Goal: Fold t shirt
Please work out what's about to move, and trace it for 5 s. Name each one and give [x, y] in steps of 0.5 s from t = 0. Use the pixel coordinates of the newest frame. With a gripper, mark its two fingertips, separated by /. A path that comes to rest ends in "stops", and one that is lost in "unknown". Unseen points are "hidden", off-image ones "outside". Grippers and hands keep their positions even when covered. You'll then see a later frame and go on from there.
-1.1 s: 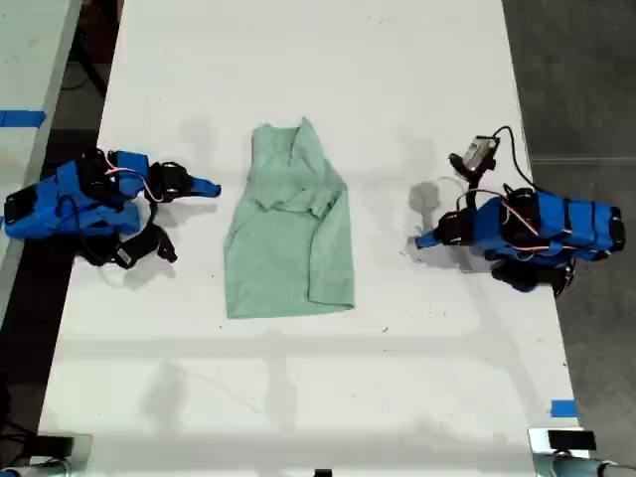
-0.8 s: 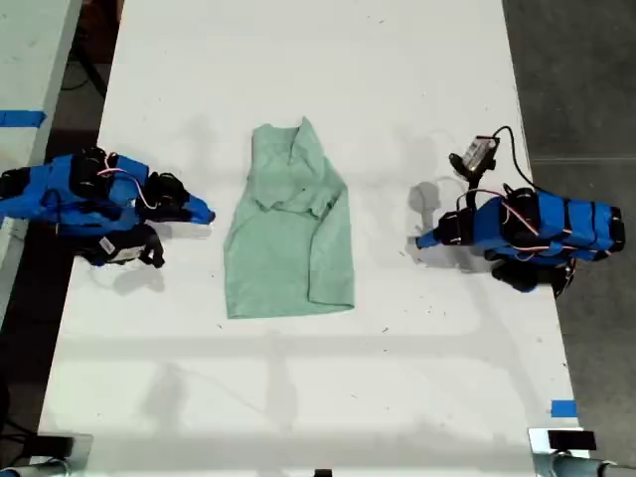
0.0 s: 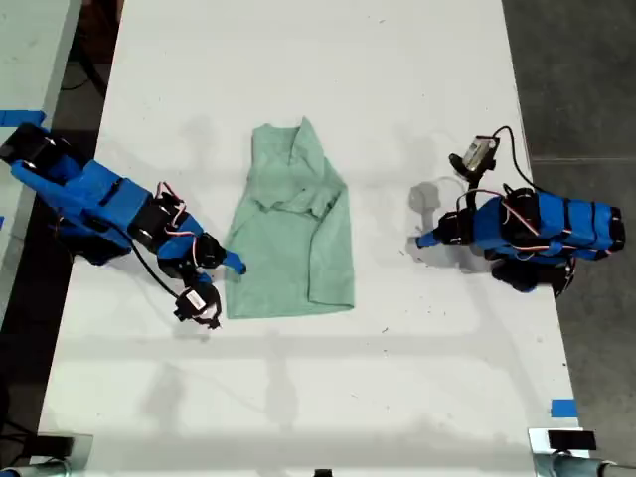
robot's left gripper: [222, 288]/[244, 280] [237, 286]/[244, 284] [233, 275]/[233, 275] [280, 261]/[280, 261] [305, 264]/[326, 263] [238, 179]/[239, 179] [222, 202]/[222, 202] [220, 189]/[220, 189] stops

